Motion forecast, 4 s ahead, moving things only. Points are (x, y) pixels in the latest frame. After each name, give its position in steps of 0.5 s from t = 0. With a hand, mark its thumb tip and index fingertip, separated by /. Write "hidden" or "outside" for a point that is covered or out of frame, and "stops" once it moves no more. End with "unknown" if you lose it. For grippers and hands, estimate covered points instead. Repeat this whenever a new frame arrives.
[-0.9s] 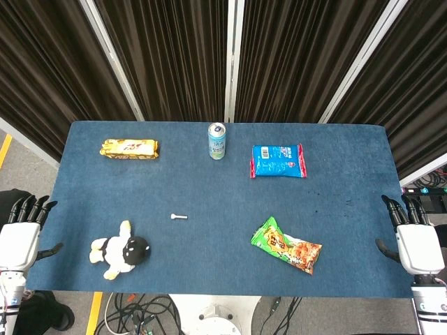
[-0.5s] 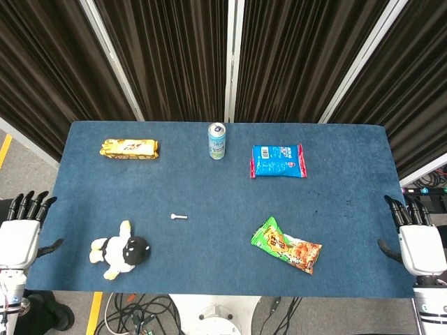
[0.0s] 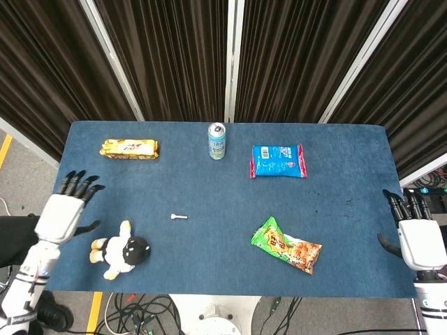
small white plastic screw: (179, 217) (179, 217) (179, 217) (179, 217) (179, 217) (179, 217) (179, 210) (176, 206) (176, 206)
left robot hand: (99, 222)/(105, 187) (155, 208)/(157, 192) (178, 208)/(182, 194) (181, 215)/(187, 196) (183, 217)/(188, 196) (184, 215)/(189, 195) (184, 209)/(187, 189) (180, 205)/(182, 185) (179, 207)/(183, 191)

